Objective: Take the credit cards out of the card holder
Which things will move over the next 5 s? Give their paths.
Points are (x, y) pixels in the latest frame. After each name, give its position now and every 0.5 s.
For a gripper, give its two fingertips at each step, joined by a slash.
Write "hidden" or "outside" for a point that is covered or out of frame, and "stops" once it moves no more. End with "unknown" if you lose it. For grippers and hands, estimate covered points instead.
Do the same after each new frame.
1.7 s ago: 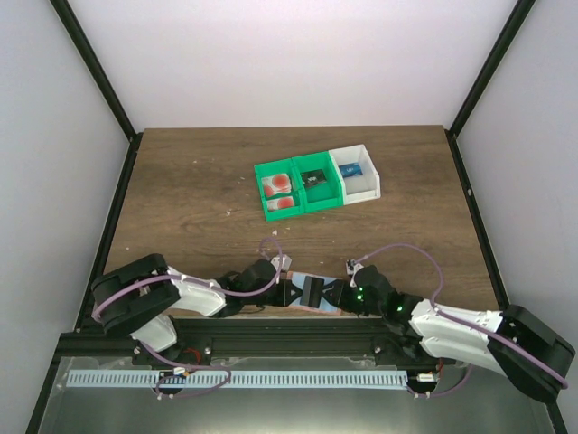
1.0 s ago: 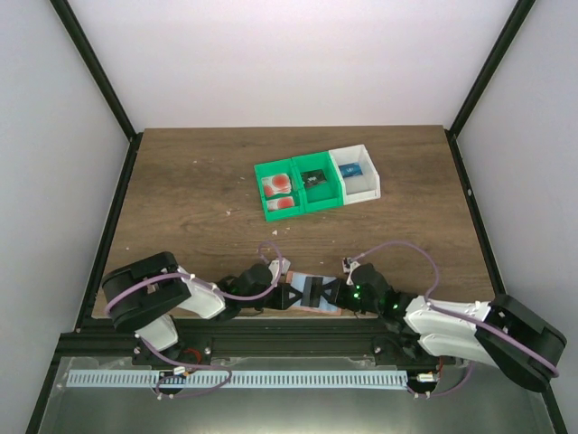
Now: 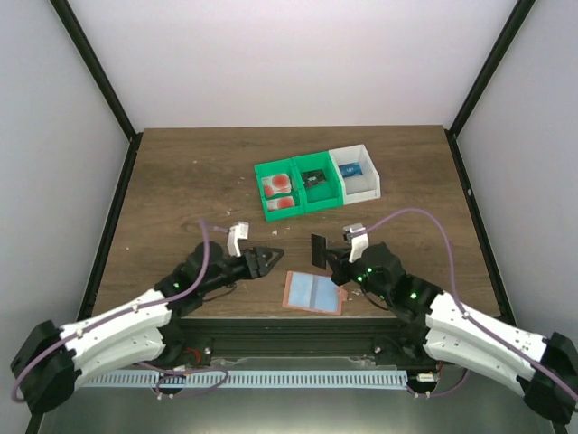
black credit card: (319, 251) (283, 260) (272, 270) (274, 267) (278, 264) (284, 288) (281, 275) (278, 261) (279, 261) (284, 307) (284, 309)
robot's left gripper: (272, 250)/(284, 248) (258, 253)/(262, 247) (262, 268)/(263, 259) (264, 266)/(264, 266) (267, 264)/(267, 264) (276, 281)/(276, 281) (261, 256)/(261, 256) (256, 250)/(256, 250) (267, 267)/(262, 274) (279, 283)/(277, 292) (278, 295)/(278, 295)
robot's right gripper: (331, 242)/(331, 242) (298, 253)/(298, 253) (285, 264)/(285, 264) (280, 273)/(285, 265) (304, 264)/(316, 253) (293, 269)/(309, 251) (295, 258)/(308, 256) (275, 246)/(279, 247) (286, 254)/(286, 254) (287, 296)/(287, 296) (282, 301)/(285, 298)

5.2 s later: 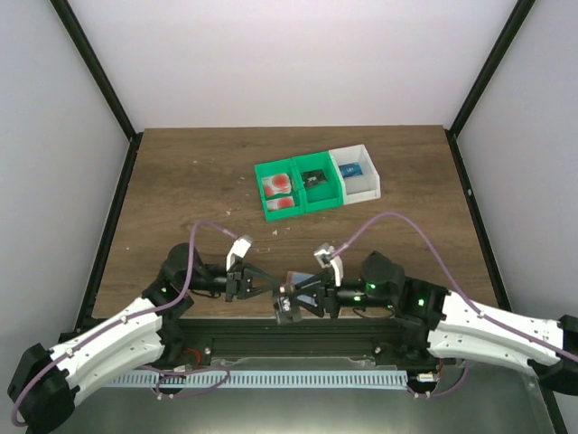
black credit card: (286, 304) (273, 257) (261, 235) (266, 235) (306, 185) (311, 176) (313, 174) (313, 171) (311, 173) (313, 176) (314, 177)
robot's left gripper: (280, 280)/(280, 280) (253, 240)/(253, 240) (239, 226)/(239, 226) (243, 227)/(243, 227) (245, 228)/(247, 225) (244, 220)/(266, 227) (232, 228)/(257, 242) stops
robot's right gripper: (290, 282)/(297, 275) (301, 257)/(305, 258) (283, 235)/(287, 236) (275, 238)/(275, 238) (312, 192)/(312, 192) (322, 173)/(322, 173) (324, 173)/(324, 173) (320, 172)/(320, 172) (317, 173)/(317, 173) (319, 170)/(323, 171) (320, 162)/(328, 164)

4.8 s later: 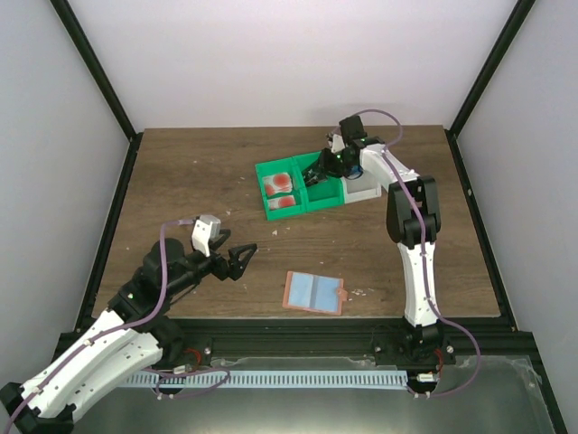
robot's left gripper: (229, 229)/(256, 243) (229, 229)/(256, 244) (227, 230)/(255, 241) (212, 208)/(242, 211) (209, 208)/(236, 211) (212, 216)/(238, 220) (200, 208)/(227, 214) (206, 215)/(233, 221) (206, 211)/(233, 216) (208, 211)/(235, 216) (214, 214)/(241, 217)
robot's right gripper: (319, 163)/(327, 165) (319, 148)/(334, 153) (321, 133)/(348, 142) (352, 176)/(383, 181) (374, 201)/(405, 204) (375, 206)/(405, 211) (387, 193)/(417, 196) (384, 199)/(413, 204) (388, 187)/(417, 193) (378, 201)/(406, 208) (379, 202)/(407, 211)

